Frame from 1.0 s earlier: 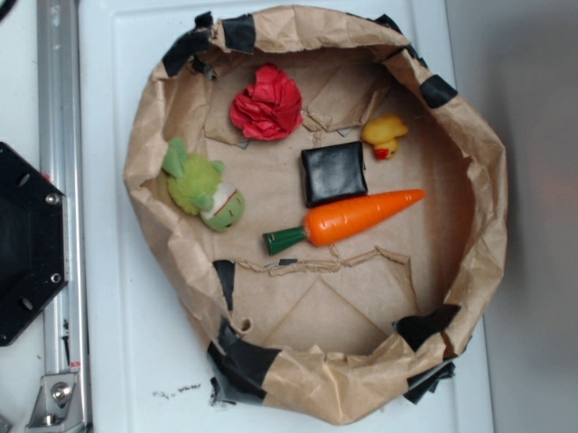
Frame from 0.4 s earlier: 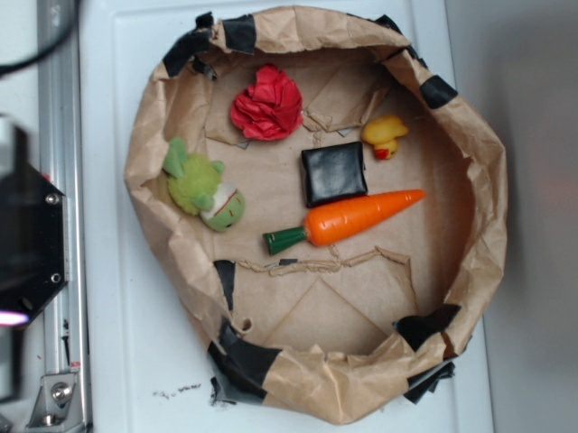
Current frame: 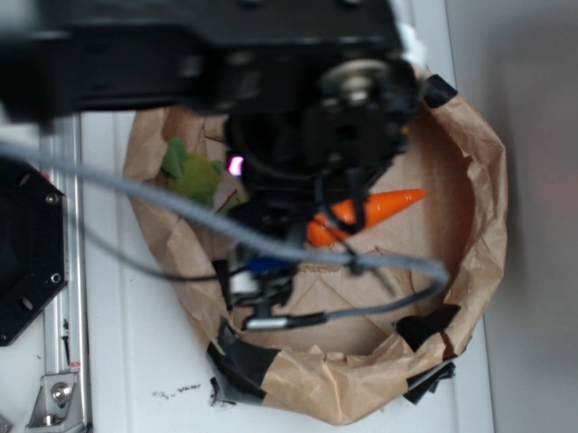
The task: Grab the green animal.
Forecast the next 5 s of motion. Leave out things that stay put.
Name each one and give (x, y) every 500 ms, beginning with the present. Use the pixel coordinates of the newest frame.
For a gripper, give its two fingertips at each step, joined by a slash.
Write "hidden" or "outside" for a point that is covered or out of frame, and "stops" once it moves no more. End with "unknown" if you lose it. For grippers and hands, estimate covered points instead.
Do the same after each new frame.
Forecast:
robot's right gripper: (236, 141)/(246, 240) (255, 123)/(262, 208) (225, 141)/(218, 214) (210, 174)/(192, 234) (228, 166)/(218, 216) (304, 175)/(304, 204) (300, 154)/(294, 204) (247, 133)/(223, 209) (238, 169)/(209, 238) (238, 187)/(209, 250) (256, 184)/(239, 236)

